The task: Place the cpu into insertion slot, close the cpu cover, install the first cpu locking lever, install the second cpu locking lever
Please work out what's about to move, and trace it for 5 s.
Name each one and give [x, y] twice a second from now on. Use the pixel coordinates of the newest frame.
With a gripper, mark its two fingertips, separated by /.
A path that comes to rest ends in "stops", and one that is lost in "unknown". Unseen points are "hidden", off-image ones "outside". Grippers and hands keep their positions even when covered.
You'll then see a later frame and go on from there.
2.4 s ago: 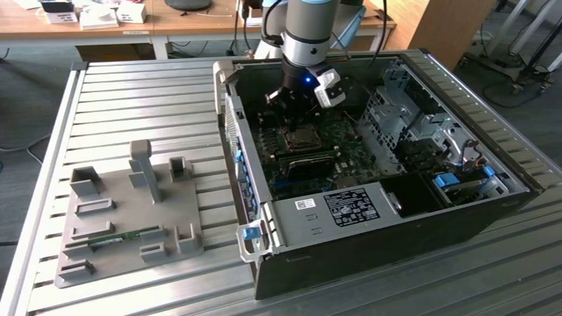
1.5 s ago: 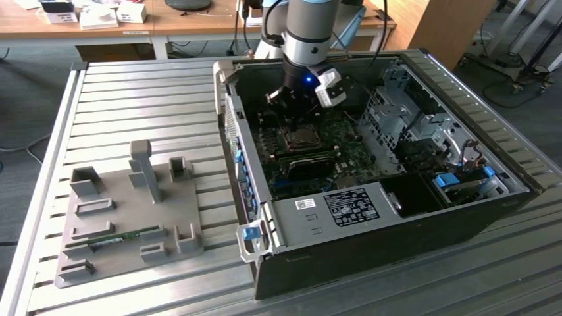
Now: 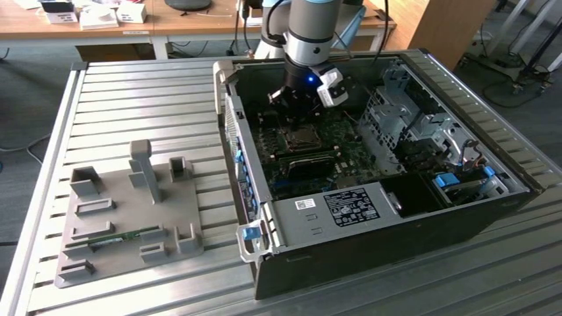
gripper: [294, 129]/[294, 129] [297, 129]/[297, 129] [301, 128]/[300, 128] [304, 127]/[304, 127] [305, 127]/[305, 127] [306, 128]/[305, 128] [306, 128]/[306, 128] [306, 128]/[306, 128] [306, 127]/[306, 127] [307, 125]/[306, 125] [307, 122]/[307, 122]

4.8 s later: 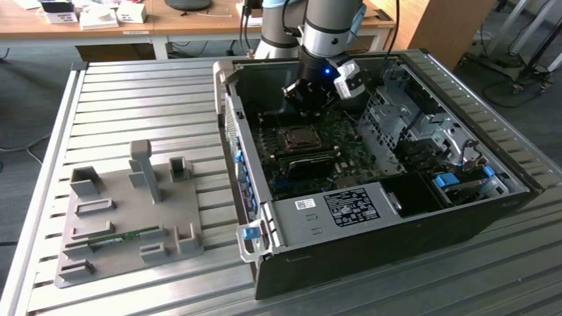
gripper: [307, 123]/[307, 123] [307, 121]/[307, 121] [307, 121]/[307, 121] [306, 122]/[306, 122] [303, 122]/[303, 122] [302, 122]/[302, 122] [302, 122]/[302, 122] [302, 122]/[302, 122] [302, 122]/[302, 122] [300, 123]/[300, 123] [295, 124]/[295, 124]

